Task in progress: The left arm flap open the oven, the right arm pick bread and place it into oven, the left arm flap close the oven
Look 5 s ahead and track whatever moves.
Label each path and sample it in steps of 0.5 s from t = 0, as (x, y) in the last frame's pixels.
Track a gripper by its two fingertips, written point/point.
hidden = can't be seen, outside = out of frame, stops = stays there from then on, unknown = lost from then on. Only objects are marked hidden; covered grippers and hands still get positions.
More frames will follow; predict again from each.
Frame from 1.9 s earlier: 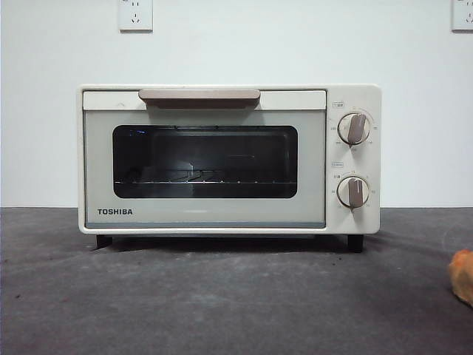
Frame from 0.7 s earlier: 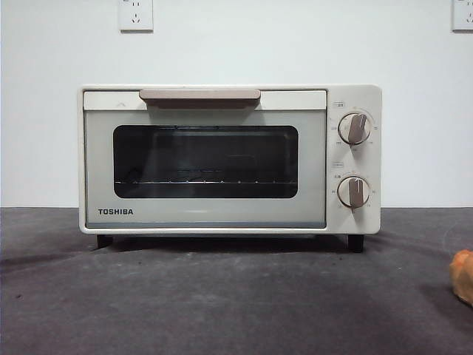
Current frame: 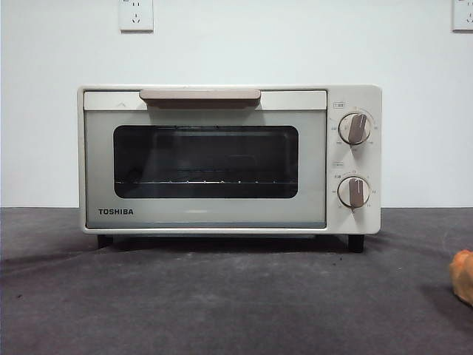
golden bread loaf: (466, 278) (466, 278) (466, 278) (466, 278) (466, 278) (466, 278) (464, 280) (469, 127) hidden hidden hidden
left gripper: outside outside outside outside outside outside outside (102, 5)/(106, 2) (180, 67)/(185, 61) (190, 90)/(194, 87) (188, 96)/(193, 91)
right gripper: outside outside outside outside (449, 121)/(472, 126) (451, 259)/(472, 285) (456, 280)/(472, 297) (472, 115)/(472, 126) outside outside outside

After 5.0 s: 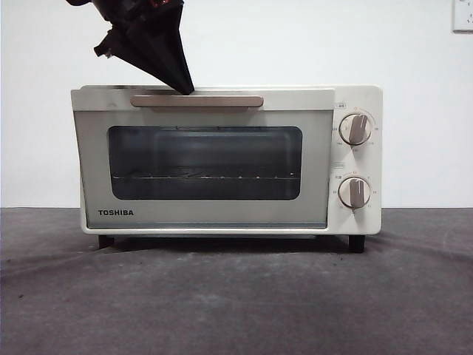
golden bread loaf: hidden hidden hidden hidden hidden (429, 18) (258, 88) (249, 127) (251, 154) (254, 154) (252, 165)
oven door with window and brown handle: (204, 158) (199, 166) (194, 182) (190, 204) (189, 249) stops
left gripper: (188, 95)/(193, 90) (189, 124)/(195, 119) (175, 173)/(182, 168) (153, 221)/(160, 215) (121, 215)/(130, 208) (91, 81)/(101, 75) outside outside outside outside outside
right gripper: outside outside outside outside outside outside (247, 61)/(282, 91) (242, 106)/(271, 127) (246, 138)/(272, 153) (240, 138)/(275, 158) (230, 135)/(284, 165)

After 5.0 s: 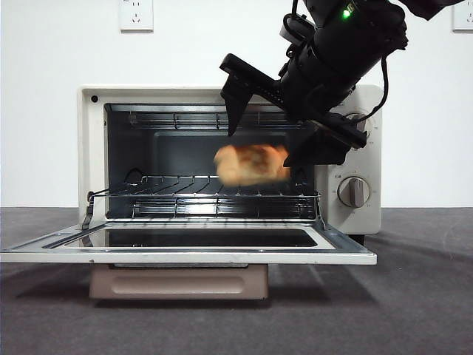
oven door with window and brown handle: (189, 251) (189, 251) (189, 251) (189, 251) (189, 251) (189, 251) (189, 251) (189, 250) (190, 247) (194, 210) (201, 170)
left gripper: outside outside outside outside (64, 126)/(70, 121) (23, 201)/(30, 194) outside (2, 291)/(10, 285) (7, 286)/(15, 280) (40, 249)/(47, 242) (84, 178)/(87, 173)
right gripper: (230, 135)/(284, 165) (228, 120)/(284, 152) (238, 42)/(303, 84) outside outside outside outside outside outside outside outside

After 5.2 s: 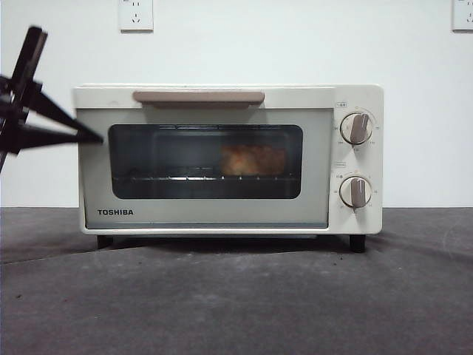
left gripper: (102, 142)/(103, 138) (108, 94)/(109, 91) (92, 4)/(92, 1) outside outside outside outside outside outside outside outside

